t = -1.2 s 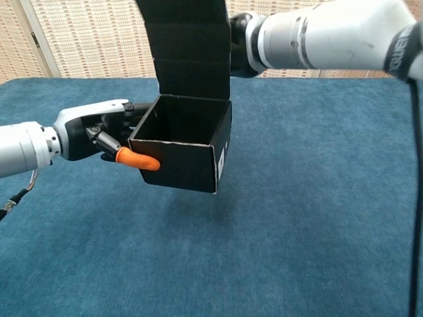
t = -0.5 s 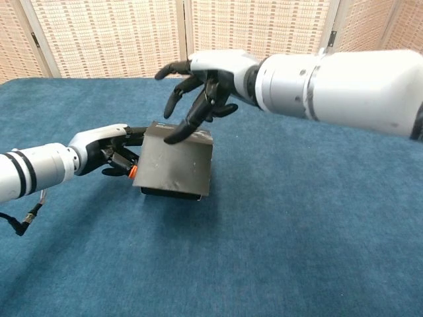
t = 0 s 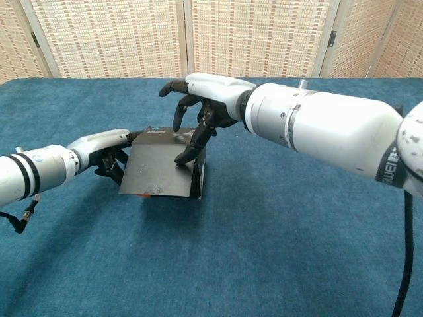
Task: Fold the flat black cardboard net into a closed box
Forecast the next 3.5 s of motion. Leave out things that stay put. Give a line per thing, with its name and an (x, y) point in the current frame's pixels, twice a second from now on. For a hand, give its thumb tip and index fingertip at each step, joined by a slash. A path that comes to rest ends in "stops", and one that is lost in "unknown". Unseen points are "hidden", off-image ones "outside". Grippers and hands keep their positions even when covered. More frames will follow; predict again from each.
black cardboard box: (166, 162) (171, 163) (174, 165) (176, 161) (175, 156) (174, 158) stops
left robot hand: (149, 193)/(161, 135) (117, 182)/(136, 118) (105, 181)/(129, 114) (107, 184)/(132, 116) (106, 183)/(131, 114) (78, 170)/(100, 98) (10, 151)/(24, 71) outside
right robot hand: (176, 162)/(176, 130) (186, 167)/(181, 131) (191, 178)/(181, 147) (191, 178)/(181, 153) (188, 172)/(181, 150) (213, 141)/(207, 113) (315, 97)/(301, 56) outside

